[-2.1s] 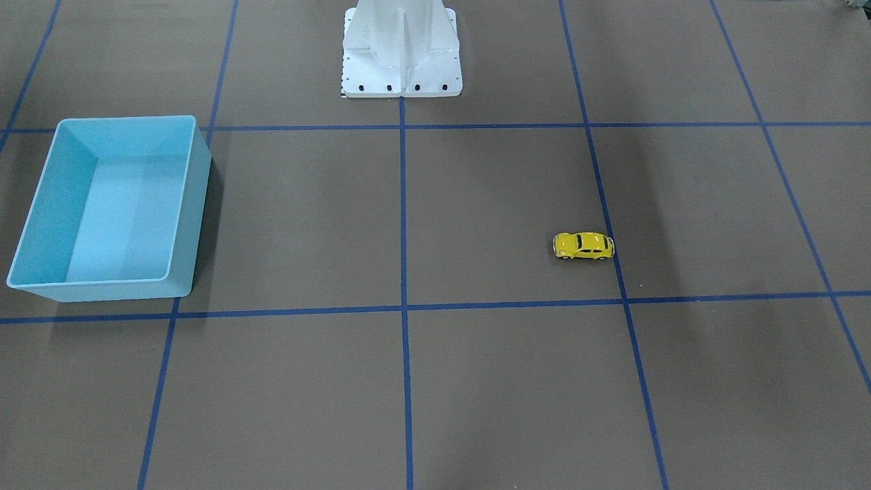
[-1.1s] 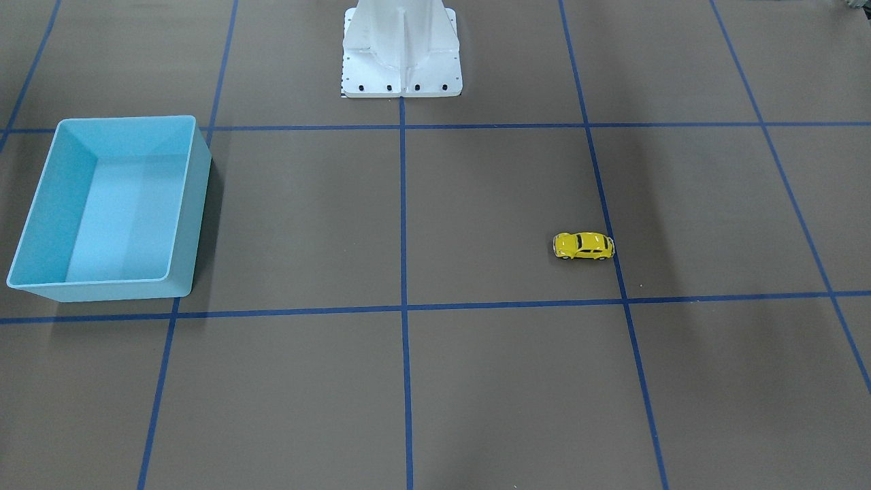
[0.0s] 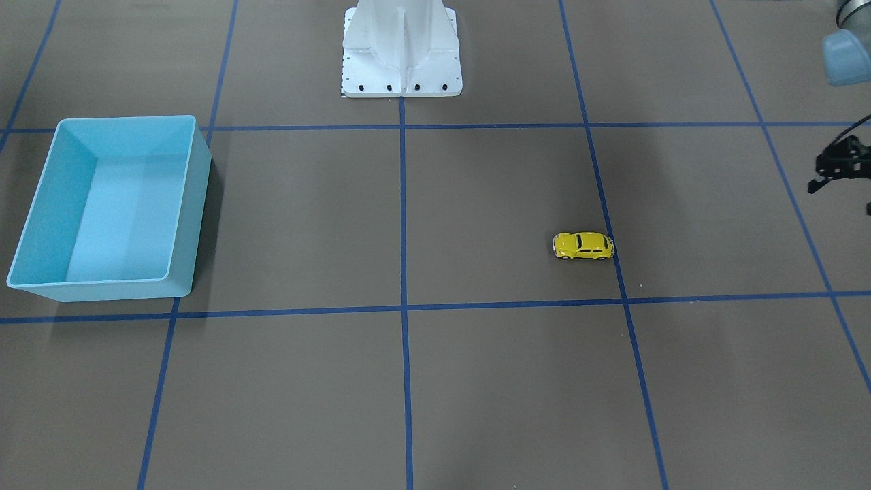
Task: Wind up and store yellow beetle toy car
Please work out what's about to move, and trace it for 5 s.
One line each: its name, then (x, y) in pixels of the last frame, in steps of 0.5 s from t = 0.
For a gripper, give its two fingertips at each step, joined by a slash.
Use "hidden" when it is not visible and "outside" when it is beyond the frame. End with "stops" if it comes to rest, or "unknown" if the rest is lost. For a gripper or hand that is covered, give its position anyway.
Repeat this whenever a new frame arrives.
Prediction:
robot's left gripper: (823, 220)/(771, 193) (681, 231)/(643, 191) (601, 234)/(580, 193) (585, 248)/(578, 206) (578, 265)/(572, 223) (575, 268)/(569, 228) (571, 267)/(566, 231) (573, 274)/(568, 239) (569, 269)/(566, 246) (568, 263)/(565, 242) (569, 247)/(567, 240)

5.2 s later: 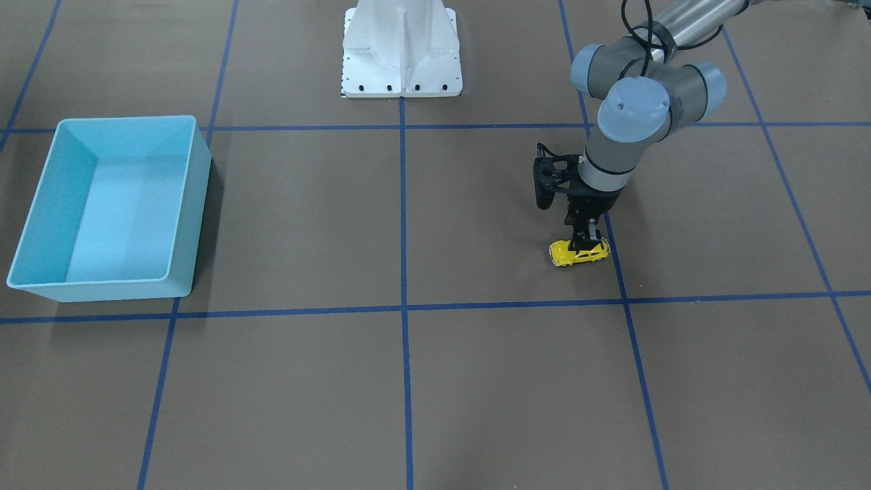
yellow beetle toy car: (578, 252) (578, 252) (578, 252) (578, 252) (578, 252) (578, 252) (577, 239) (582, 228) (589, 220) stops
robot's left gripper: (570, 253)/(567, 232) (582, 267)/(571, 226) (586, 281)/(572, 240) (575, 280)/(561, 241) (570, 279)/(558, 244) (564, 271)/(556, 248) (561, 255)/(555, 232) (580, 232)/(577, 210) stops

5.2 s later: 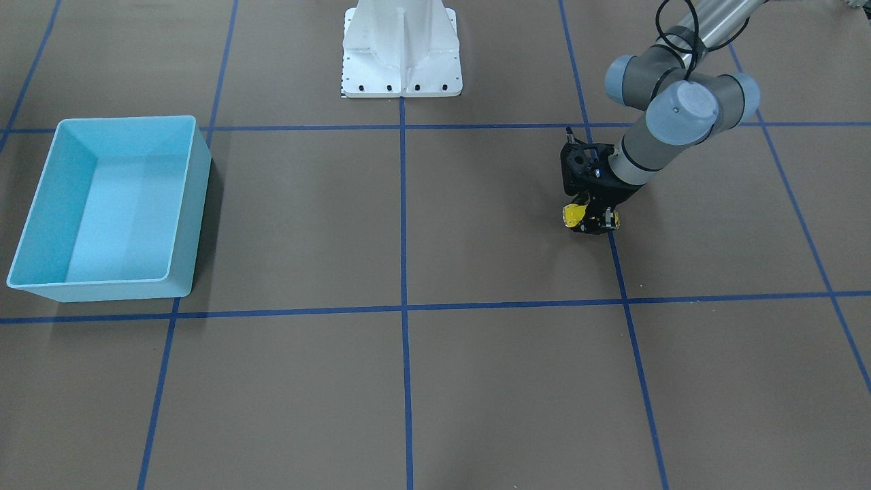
yellow beetle toy car: (591, 218) (592, 220) (594, 222) (602, 219) (609, 217) (618, 215) (624, 213) (628, 212) (632, 211) (635, 209) (639, 208)
robot's left gripper: (574, 234)/(571, 212) (574, 237)/(571, 215) (576, 239)/(573, 217) (583, 238)/(580, 217) (591, 236)/(588, 214) (598, 232)/(595, 211) (606, 230)/(603, 209) (611, 229)/(608, 208) (614, 228)/(611, 207) (617, 227)/(614, 205) (622, 225)/(619, 204)

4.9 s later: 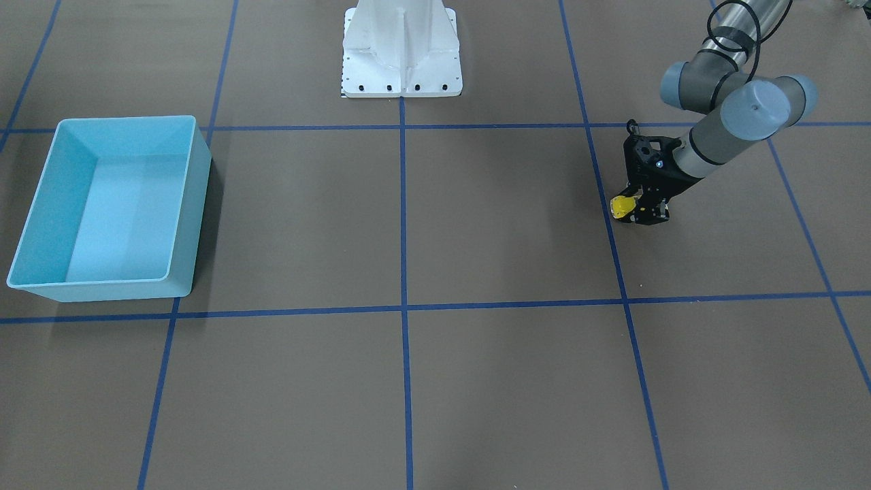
yellow beetle toy car: (638, 208) (646, 207) (654, 206) (626, 205) (569, 204) (445, 202) (314, 200) (240, 199) stops
robot's left gripper: (621, 225)/(618, 204) (630, 226)/(628, 204) (636, 223)/(633, 202) (643, 224)/(639, 198) (663, 234)/(654, 195) (709, 244)/(692, 204) (816, 245)/(776, 207) outside/(858, 193) outside outside outside
robot's right gripper: outside outside outside outside outside outside (14, 213)/outside (173, 189)/(124, 236) (225, 186)/(205, 233) (236, 193)/(231, 236) (239, 191)/(236, 232)

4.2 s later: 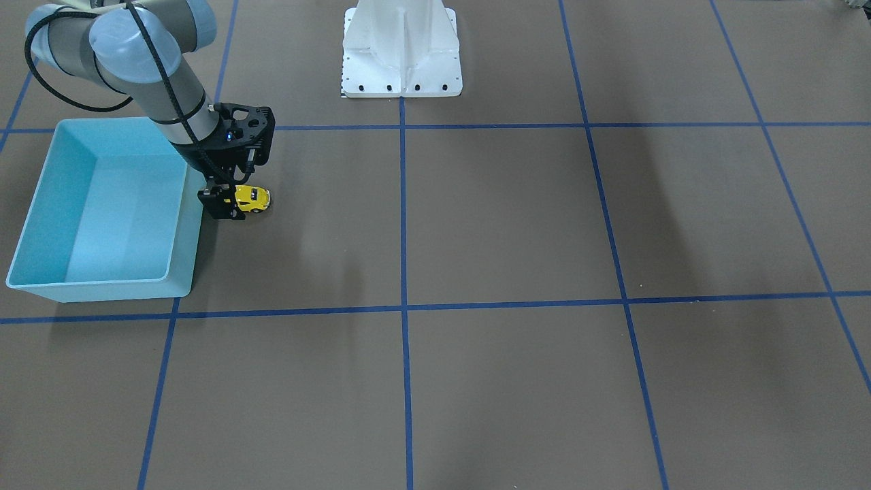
yellow beetle toy car: (240, 199) (240, 199) (240, 199) (240, 198) (241, 196) (244, 190) (250, 180) (205, 169) (138, 157) (109, 163) (114, 186)
robot's right gripper: (238, 186)/(228, 230) (236, 194)/(233, 235) (239, 189)/(236, 229) (235, 187)/(233, 227) (234, 191)/(233, 223) (240, 196)/(239, 215) (248, 180)/(247, 200) (218, 152)/(214, 176) (117, 135)/(114, 158) (96, 176)/(94, 199) (99, 208)/(95, 230)

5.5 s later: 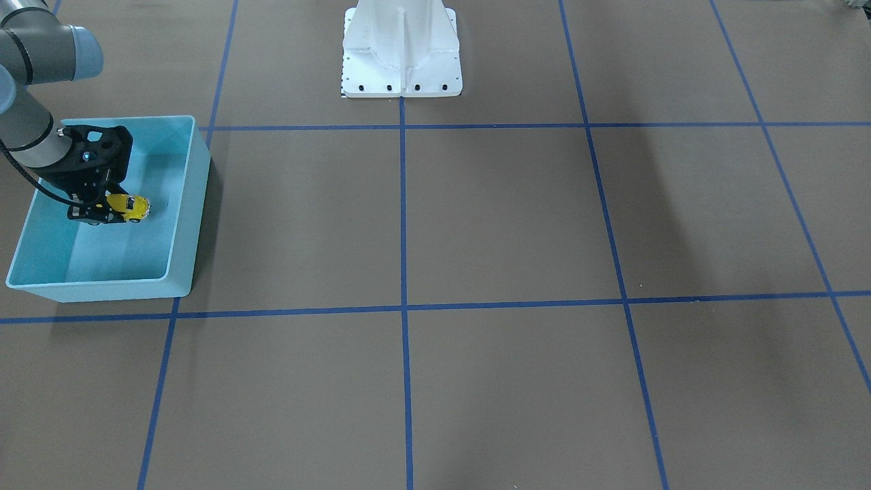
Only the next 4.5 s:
yellow beetle toy car: (118, 208) (126, 213) (133, 218) stops
robot's right gripper: (111, 215)/(106, 236) (121, 201)/(114, 240) (99, 189)/(83, 236) outside outside outside outside outside stops

